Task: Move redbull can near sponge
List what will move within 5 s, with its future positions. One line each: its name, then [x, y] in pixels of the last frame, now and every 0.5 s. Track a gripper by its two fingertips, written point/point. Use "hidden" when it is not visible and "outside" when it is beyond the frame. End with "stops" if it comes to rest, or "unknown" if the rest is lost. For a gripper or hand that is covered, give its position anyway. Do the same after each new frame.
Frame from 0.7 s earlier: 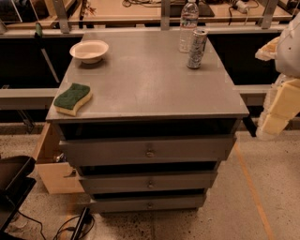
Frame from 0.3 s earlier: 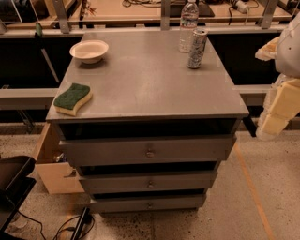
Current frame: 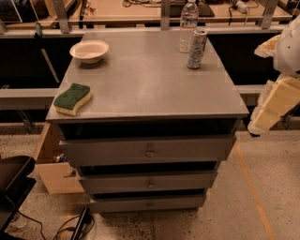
robot gripper: [253, 130]/[256, 52] [239, 123]/[263, 61] [225, 104]/[262, 56] [222, 96]/[263, 51] [214, 88]/[255, 49] [206, 79]/[244, 48] [203, 71]/[238, 45] [199, 63]/[232, 40] [194, 56]/[227, 35] [191, 50]/[223, 32] [191, 43]/[214, 30]

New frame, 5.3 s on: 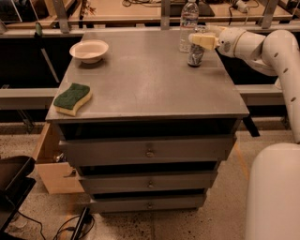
silver Red Bull can: [197, 46] [198, 45] [198, 45] [193, 36] [180, 27] [165, 29] [144, 42] [127, 54] [120, 62] [117, 66] [116, 67]
robot gripper: [190, 38]/[205, 29] [191, 37]/[203, 29] [191, 36]/[202, 30] [185, 28]/[196, 20] [172, 18]/[183, 10] [156, 20]/[167, 11] [135, 34]/[145, 25] [118, 46]/[128, 36] [111, 54]/[121, 44] [107, 59]/[118, 47] [105, 62]/[116, 48]

